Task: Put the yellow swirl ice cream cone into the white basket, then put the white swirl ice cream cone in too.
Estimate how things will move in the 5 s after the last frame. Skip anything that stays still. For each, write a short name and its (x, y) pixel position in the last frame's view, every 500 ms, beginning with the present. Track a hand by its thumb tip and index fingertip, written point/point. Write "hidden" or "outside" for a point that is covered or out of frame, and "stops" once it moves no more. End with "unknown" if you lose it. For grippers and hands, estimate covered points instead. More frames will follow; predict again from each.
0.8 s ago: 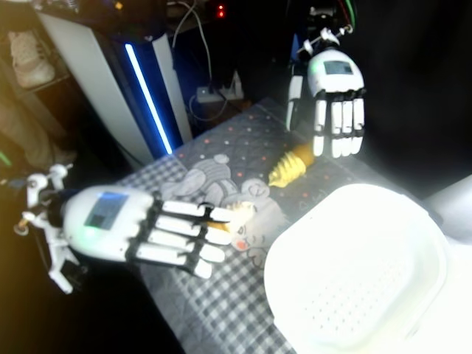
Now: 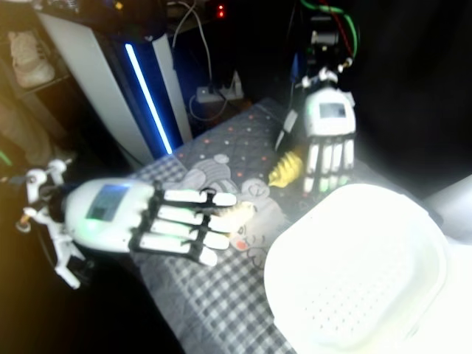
yellow swirl ice cream cone: (296, 164) (296, 164) (305, 150) (332, 194) (351, 223) (357, 228) stops
white swirl ice cream cone: (221, 226) (221, 226) (221, 226) (221, 226) (221, 226) (221, 226) (220, 227) (220, 228) (219, 229) (235, 237) (275, 256)
left robot hand: (190, 204)/(236, 200) (189, 204)/(235, 201) (191, 205)/(237, 204) (198, 202)/(240, 197) (203, 196)/(242, 187) (206, 191)/(245, 181) (214, 206)/(253, 210) (217, 208)/(255, 211) (220, 209)/(256, 212) (239, 218)/(276, 219) (283, 236)/(321, 235)
right robot hand: (277, 150)/(307, 192) (280, 160)/(303, 187) (288, 145)/(318, 176) (309, 187)/(346, 219) (316, 200)/(366, 235) (299, 166)/(361, 202) (278, 131)/(321, 146) (280, 127)/(328, 141) (282, 122)/(335, 136) (283, 121)/(337, 135) (284, 124)/(332, 140)

